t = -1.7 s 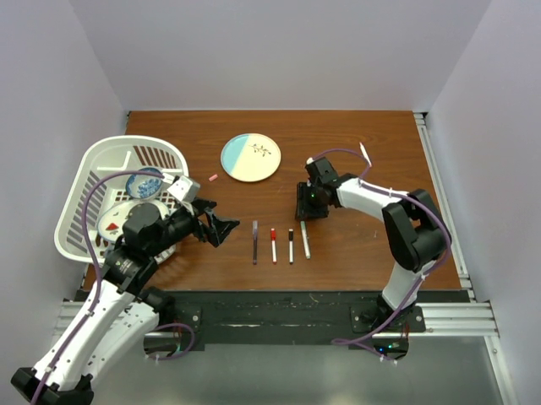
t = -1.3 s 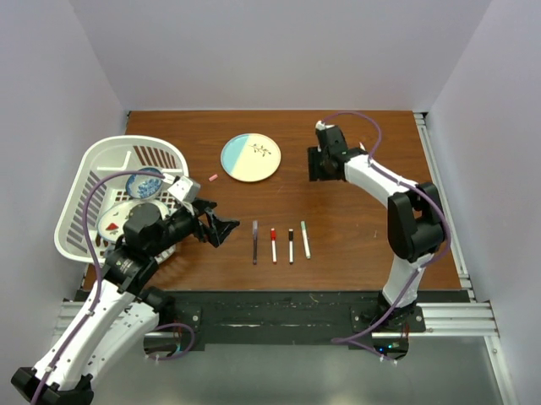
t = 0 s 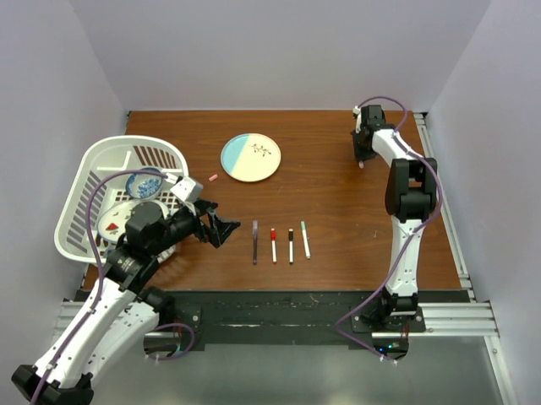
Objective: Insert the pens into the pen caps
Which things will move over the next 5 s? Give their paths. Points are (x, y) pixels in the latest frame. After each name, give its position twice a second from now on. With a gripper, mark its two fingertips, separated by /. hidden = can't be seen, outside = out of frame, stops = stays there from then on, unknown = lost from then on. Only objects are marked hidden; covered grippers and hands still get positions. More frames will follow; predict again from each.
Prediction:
white pen with pink tip: (361, 152) (345, 174) (311, 202) (277, 222) (272, 226) (271, 226) (271, 228) (274, 230) (293, 228) (310, 229) (315, 230)
robot's left gripper: (217, 204)/(239, 221) (218, 205)/(239, 221) (232, 205)/(249, 214) (259, 211)/(270, 217) (275, 216)/(275, 216) (275, 215)/(275, 216) (275, 219)/(275, 219) (273, 213)/(278, 221) (243, 167)/(263, 182) (217, 166)/(235, 178) (210, 167)/(224, 177)
robot's right gripper: (360, 159)/(363, 159) (349, 184)/(349, 184) (303, 214)/(303, 214) (278, 229)/(278, 229) (274, 235)/(274, 235) (265, 246)/(268, 242) (264, 246)/(265, 243) (263, 248)/(263, 247) (283, 244)/(283, 243) (302, 246)/(303, 245) (305, 249)/(306, 248)

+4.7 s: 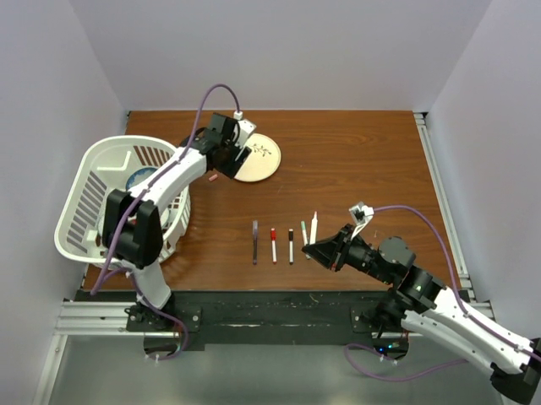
white pen with pink tip: (314, 230) (315, 230) (317, 230) (319, 230) (326, 230) (331, 230) (334, 231) (339, 231) (344, 231) (347, 232) (353, 233)
pink pen cap: (213, 178) (215, 180) (216, 183) (219, 188) (235, 199) hidden hidden hidden (232, 212) stops
robot's left gripper: (215, 160)/(232, 171) (207, 169)/(220, 178) (211, 174)/(221, 180) (219, 186)/(222, 188) (233, 204)/(234, 205) (226, 218)/(226, 220) (231, 211)/(231, 215) (234, 215)/(234, 215) (239, 165)/(250, 192) (238, 177)/(265, 184) (233, 192)/(260, 186)
robot's right gripper: (303, 248)/(304, 247) (306, 249)/(307, 248) (308, 248)/(309, 247) (309, 247)/(310, 246) (314, 246)/(316, 245) (320, 247)/(321, 246) (323, 246)/(324, 245) (325, 247)/(327, 246) (330, 246)/(331, 245) (334, 246)/(336, 245) (339, 247)/(340, 246)

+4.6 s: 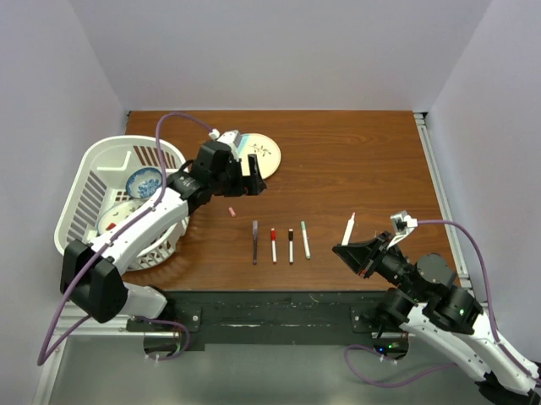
white pen with pink tip: (348, 232) (354, 233) (360, 235) (363, 236) (364, 236) (356, 235) (328, 232) (282, 231) (272, 229) stops
pink pen cap: (232, 212) (232, 212) (232, 212) (232, 212) (232, 212) (236, 212) (250, 207) (271, 195) (270, 201) (269, 205) (268, 208)
robot's left gripper: (237, 187)/(264, 186) (230, 195)/(257, 188) (231, 207)/(251, 199) (227, 210)/(244, 202) (224, 213)/(240, 206) (229, 211)/(230, 211) (253, 197)/(253, 197) (271, 194)/(271, 194) (269, 199)/(269, 199) (269, 202)/(269, 203) (269, 208)/(269, 209)
robot's right gripper: (334, 246)/(336, 246) (340, 248)/(341, 247) (345, 249)/(347, 248) (350, 250)/(352, 249) (350, 251)/(352, 250) (350, 251)/(351, 250) (315, 248)/(316, 247) (275, 249)/(276, 248) (266, 249)/(267, 247) (265, 247)/(265, 246) (264, 245)/(265, 244)

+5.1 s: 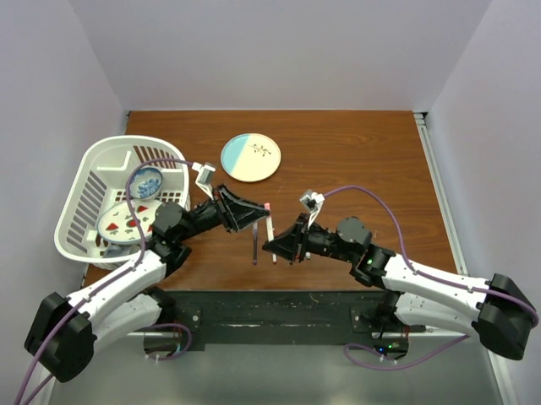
white pen with pink tip: (270, 228) (269, 231) (269, 234) (268, 237) (264, 238) (258, 232) (253, 237) (256, 240) (255, 238) (254, 235) (253, 233)
pink pen cap: (267, 208) (266, 212) (265, 216) (264, 219) (262, 221) (256, 215) (249, 221) (250, 225) (250, 222) (249, 219) (248, 216)
robot's left gripper: (268, 208)/(269, 211) (266, 209)/(268, 219) (266, 207)/(268, 218) (269, 209)/(270, 219) (269, 213)/(269, 213) (263, 207)/(263, 208) (255, 217)/(255, 217) (257, 221)/(257, 221) (257, 216)/(257, 217) (258, 217)/(258, 217) (254, 212)/(254, 212)
robot's right gripper: (264, 244)/(265, 243) (263, 248)/(264, 247) (263, 255)/(264, 254) (263, 257)/(263, 255) (260, 255)/(260, 253) (254, 245)/(254, 243) (250, 252)/(251, 250) (256, 254)/(256, 252) (253, 249)/(254, 248) (253, 249)/(254, 247) (251, 243)/(252, 242)

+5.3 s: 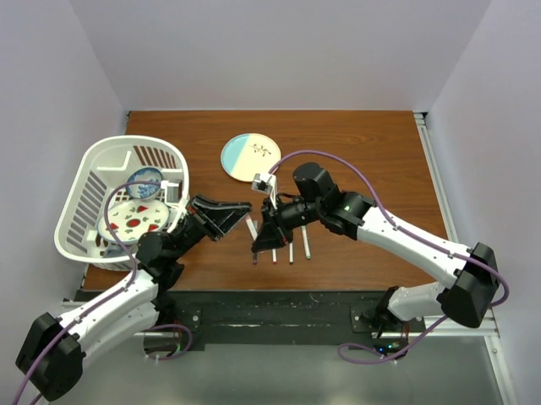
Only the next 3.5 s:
white pen with pink tip: (253, 231) (260, 236) (268, 240) (252, 242) (238, 247) (243, 244) stops
pink pen cap: (247, 215) (258, 219) (270, 222) (255, 224) (240, 230) (243, 227) hidden hidden
robot's left gripper: (255, 212)/(255, 212) (261, 211)/(261, 211) (272, 210)/(272, 210) (260, 214)/(260, 214) (239, 226)/(240, 226) (232, 224)/(254, 222) (240, 196)/(261, 205) (242, 207)/(257, 226)
robot's right gripper: (252, 243)/(252, 241) (261, 236)/(261, 234) (258, 230)/(260, 224) (306, 251)/(315, 229) (307, 247)/(321, 231) (309, 246)/(324, 231) (321, 235)/(341, 222) (335, 224)/(359, 220)

